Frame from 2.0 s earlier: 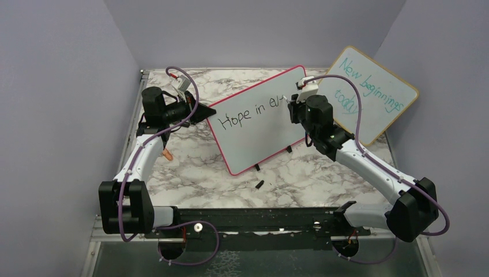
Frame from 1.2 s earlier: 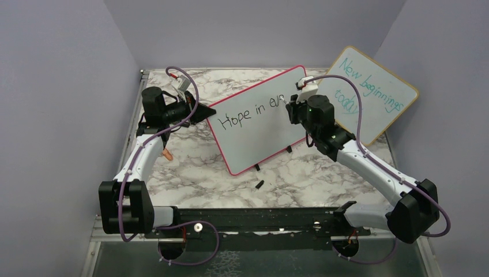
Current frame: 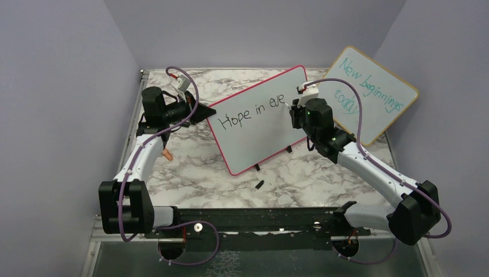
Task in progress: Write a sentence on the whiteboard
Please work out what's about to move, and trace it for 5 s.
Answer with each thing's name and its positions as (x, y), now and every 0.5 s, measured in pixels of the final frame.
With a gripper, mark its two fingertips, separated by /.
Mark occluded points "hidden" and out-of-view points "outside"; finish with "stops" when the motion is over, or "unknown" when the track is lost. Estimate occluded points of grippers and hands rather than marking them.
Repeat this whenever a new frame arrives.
white marker pen: (294, 112) (294, 107) (294, 104) (295, 107) (297, 112) (297, 111) (296, 109) (295, 104) (296, 103) stops
robot's right gripper: (292, 110)/(294, 109) (293, 106)/(295, 106) (292, 101)/(294, 101) (291, 103)/(294, 102) (294, 110)/(296, 110) (294, 110)/(296, 110) (293, 107)/(295, 107) (292, 103)/(294, 103) (294, 101)/(296, 101) stops

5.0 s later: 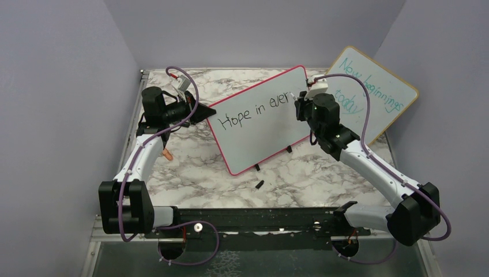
white marker pen: (300, 103) (299, 104) (300, 106) (301, 105) (301, 104) (302, 103) (301, 108) (301, 113) (299, 117) (283, 132) (270, 147)
robot's right gripper: (297, 101)/(300, 101) (296, 102)/(299, 102) (297, 105)/(300, 105) (299, 105)/(302, 105) (301, 101)/(303, 101) (299, 101)/(302, 101) (298, 106)/(300, 106) (297, 113)/(299, 113) (296, 113)/(298, 113) (282, 130)/(284, 129) (268, 145)/(270, 143)

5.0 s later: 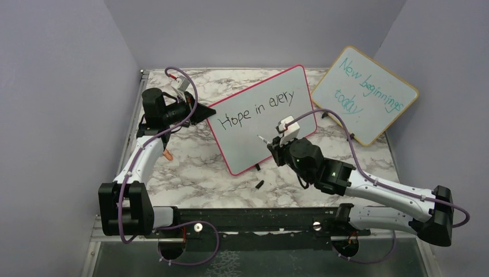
white marker pen: (271, 146) (257, 151) (253, 149) (249, 148) (248, 149) (249, 149) (251, 150) (252, 150) stops
robot's right gripper: (269, 144)/(271, 143) (254, 150)/(256, 149) (250, 146)/(252, 145) (247, 146)/(249, 145) (249, 150)/(252, 149) (252, 155)/(254, 154) (252, 152)/(254, 151) (251, 149)/(253, 148) (251, 148)/(254, 147) (254, 148)/(256, 147) (256, 150)/(258, 149)

